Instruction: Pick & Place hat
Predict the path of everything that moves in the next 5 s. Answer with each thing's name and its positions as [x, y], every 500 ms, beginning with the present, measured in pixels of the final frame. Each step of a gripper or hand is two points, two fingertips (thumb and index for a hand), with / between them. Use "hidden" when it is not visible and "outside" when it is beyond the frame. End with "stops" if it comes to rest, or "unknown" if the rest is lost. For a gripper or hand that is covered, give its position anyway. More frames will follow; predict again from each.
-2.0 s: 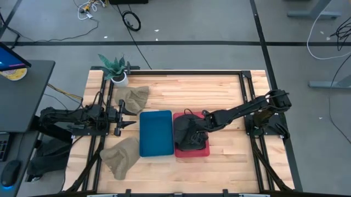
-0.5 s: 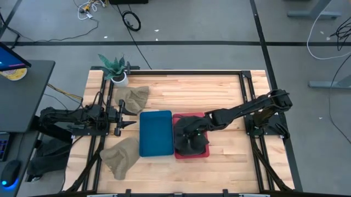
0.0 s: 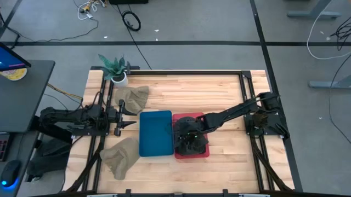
robot's right gripper: [184, 145]/[184, 138] [186, 145]/[186, 138] [198, 139]/[200, 132] [199, 140]/[204, 134] [199, 142]/[204, 136] [198, 138]/[202, 132] [189, 140]/[192, 133] [181, 128]/[183, 120] [188, 127]/[187, 117] [208, 126]/[206, 116] [228, 120]/[225, 111]

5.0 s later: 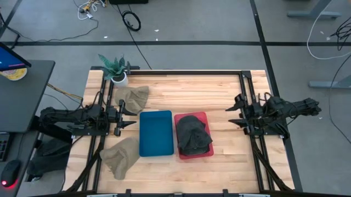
robot's left gripper: [137, 115]/[136, 122] [137, 115]/[136, 122] [137, 115]/[136, 122] [137, 116]/[136, 121] [137, 116]/[136, 121] [135, 109]/[134, 114] [108, 115]/[101, 120] [93, 135]/[85, 141] [132, 144]/[131, 152] [130, 154]/[130, 161] [120, 154]/[119, 160]
robot's right gripper: [228, 120]/[225, 111] [227, 122]/[225, 113] [220, 126]/[218, 118] stops

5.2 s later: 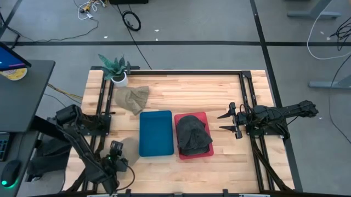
beige cap: [121, 157] [121, 155] [126, 152] [144, 136] [156, 133] stops
robot's left gripper: [121, 151]/[119, 157] [119, 146]/[118, 147] [120, 144]/[120, 144] [138, 129]/[138, 129] [151, 128]/[151, 129] [150, 126]/[150, 127] [149, 123]/[150, 127] [141, 110]/[145, 114] [138, 100]/[142, 104] [123, 95]/[128, 98] [128, 96]/[133, 99]

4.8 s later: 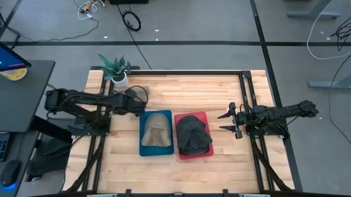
beige cap: [132, 99] [132, 99] [133, 99] [135, 97] [146, 103] [151, 115] [154, 127] [157, 130] [157, 128] stops
robot's left gripper: [127, 97]/[132, 100] [129, 96]/[133, 99] [128, 96]/[132, 99] [131, 95]/[131, 95] [139, 95]/[139, 95] [150, 126]/[150, 126] [154, 125]/[154, 125] [156, 127]/[156, 127] [157, 123]/[157, 127] [163, 119]/[163, 125] [169, 125]/[168, 131]

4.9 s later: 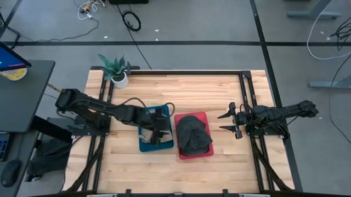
robot's left gripper: [170, 126]/[169, 133] [160, 114]/[159, 120] [145, 107]/[145, 114] [136, 108]/[136, 115] [135, 109]/[135, 116] [135, 120]/[134, 126] stops

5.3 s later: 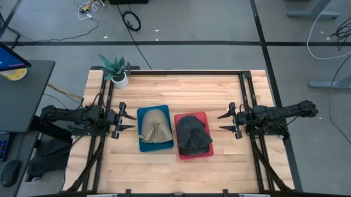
human hand: outside outside outside outside outside outside outside [0, 183]/[3, 173] [0, 180]/[2, 171] [0, 177]/[2, 168] [0, 175]/[2, 166]

